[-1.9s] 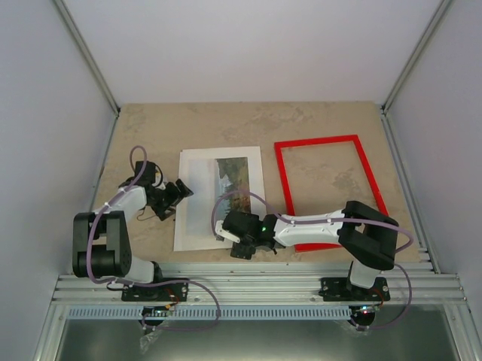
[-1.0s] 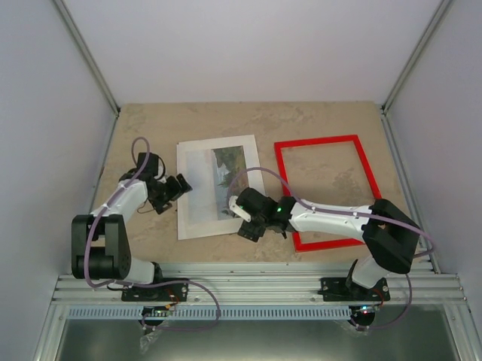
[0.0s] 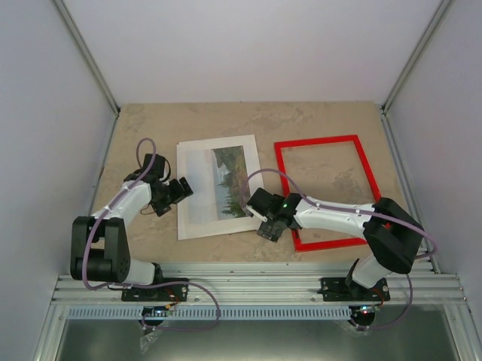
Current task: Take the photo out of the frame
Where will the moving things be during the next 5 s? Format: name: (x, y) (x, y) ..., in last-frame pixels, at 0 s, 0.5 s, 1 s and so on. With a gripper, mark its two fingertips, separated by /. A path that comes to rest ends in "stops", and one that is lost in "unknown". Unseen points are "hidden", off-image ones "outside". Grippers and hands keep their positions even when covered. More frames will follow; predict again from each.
white mat border: (219, 185) (219, 185) (218, 183) (216, 178) (210, 170) (205, 165) stops
robot's left gripper: (171, 207)/(192, 192) (172, 207)/(193, 193) (173, 207)/(195, 194) (175, 207)/(197, 194) (175, 207)/(197, 194) (174, 208)/(196, 195) (174, 208)/(198, 196) (174, 212)/(197, 200) (176, 214)/(199, 202) stops
robot's right gripper: (267, 231)/(277, 205) (270, 232)/(280, 207) (271, 227)/(281, 201) (268, 219)/(279, 195) (264, 207)/(276, 184) (261, 195)/(276, 174) (255, 198)/(277, 183) (243, 212)/(264, 206) (241, 218)/(261, 213) stops

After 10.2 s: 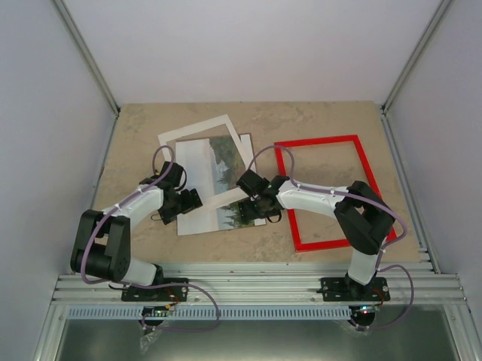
robot's right gripper: (243, 217)/(265, 212) (243, 218)/(265, 213) (242, 218)/(264, 213) (240, 214)/(257, 211) (244, 213)/(262, 212) (244, 201)/(260, 202) (244, 205)/(264, 203) (247, 211)/(268, 208) (245, 212)/(266, 209) (245, 208)/(266, 207) (246, 209)/(267, 207)

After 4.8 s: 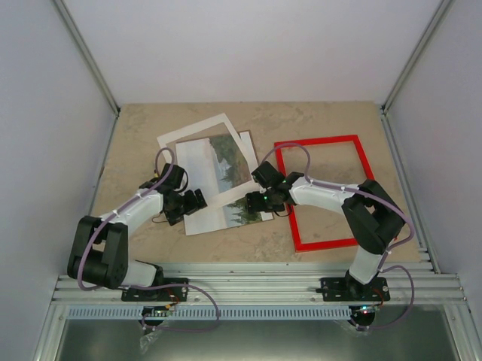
robot's left gripper: (184, 217)/(206, 205) (186, 216)/(207, 203) (195, 220)/(211, 207) (203, 217)/(213, 207) (207, 219)/(213, 210) (210, 217)/(214, 212) (212, 214)/(213, 212) (212, 215)/(214, 212) (213, 215)/(213, 215) (211, 213)/(211, 213) (206, 217)/(206, 217)
robot's right gripper: (246, 209)/(267, 207) (246, 209)/(267, 208) (246, 209)/(267, 208) (248, 206)/(268, 205) (251, 199)/(270, 199) (252, 195)/(271, 195) (253, 196)/(271, 196) (253, 195)/(271, 195) (252, 194)/(270, 194) (253, 189)/(271, 189) (259, 192)/(278, 191)

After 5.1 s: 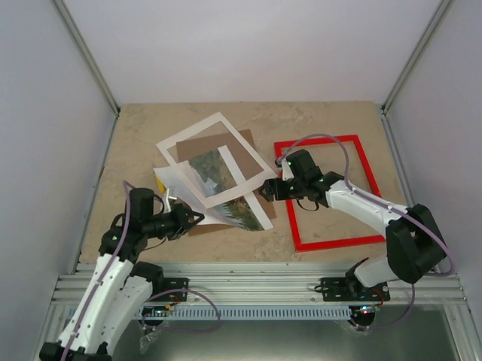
landscape photo: (213, 189) (179, 198) (178, 177) (197, 147) (214, 115) (223, 155) (236, 170) (234, 176) stops
robot's left gripper: (203, 217)/(203, 217) (181, 202)/(182, 202) (169, 163)/(169, 163) (201, 102)/(201, 102) (219, 97)/(219, 97) (219, 171)/(219, 171) (211, 205)/(211, 205) (202, 213)/(202, 213) (192, 217)/(201, 211) (161, 193)/(184, 178) (123, 192)/(146, 176)
robot's right gripper: (260, 191)/(279, 190) (265, 188)/(284, 183) (274, 188)/(295, 181) (288, 185)/(314, 179) (298, 179)/(326, 174) (294, 182)/(321, 176) (293, 183)/(321, 177) (295, 186)/(322, 180) (298, 183)/(326, 177) (329, 167)/(362, 166) (360, 176)/(397, 179)

